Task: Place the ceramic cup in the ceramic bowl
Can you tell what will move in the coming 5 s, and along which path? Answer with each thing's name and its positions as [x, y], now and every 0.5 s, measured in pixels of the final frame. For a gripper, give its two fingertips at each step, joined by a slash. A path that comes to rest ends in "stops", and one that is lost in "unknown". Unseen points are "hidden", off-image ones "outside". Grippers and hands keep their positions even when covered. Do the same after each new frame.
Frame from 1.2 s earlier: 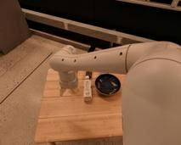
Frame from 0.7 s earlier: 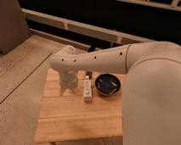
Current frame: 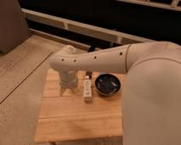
white ceramic cup: hidden hidden [72, 80] [72, 80] [72, 80] [72, 80] [72, 80] [72, 80] [73, 80] [75, 76] [78, 69]
robot's right gripper: [62, 96]/[80, 94] [62, 96]/[80, 94] [62, 96]/[80, 94] [67, 84]/[83, 81] [68, 77]/[84, 74] [68, 75]/[83, 72] [67, 76]/[81, 73] [69, 79]/[82, 76] [75, 80]/[79, 80] [76, 76]/[77, 76] [80, 68]/[81, 68]

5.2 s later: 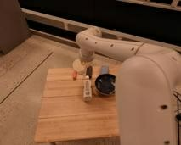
white ceramic cup: [80, 66] [91, 69] [99, 71] [97, 74] [101, 73] [108, 73] [112, 76] [109, 78] [104, 78] [103, 79] [104, 81]
robot's right gripper: [84, 67]/[85, 67] [96, 69]/[98, 69] [106, 73]/[108, 74] [98, 75]/[100, 75] [106, 75]/[107, 75] [113, 74]/[114, 74] [117, 77]/[118, 77] [113, 80]/[114, 80] [108, 79]/[109, 80] [106, 81]/[107, 81] [104, 81]/[113, 84]

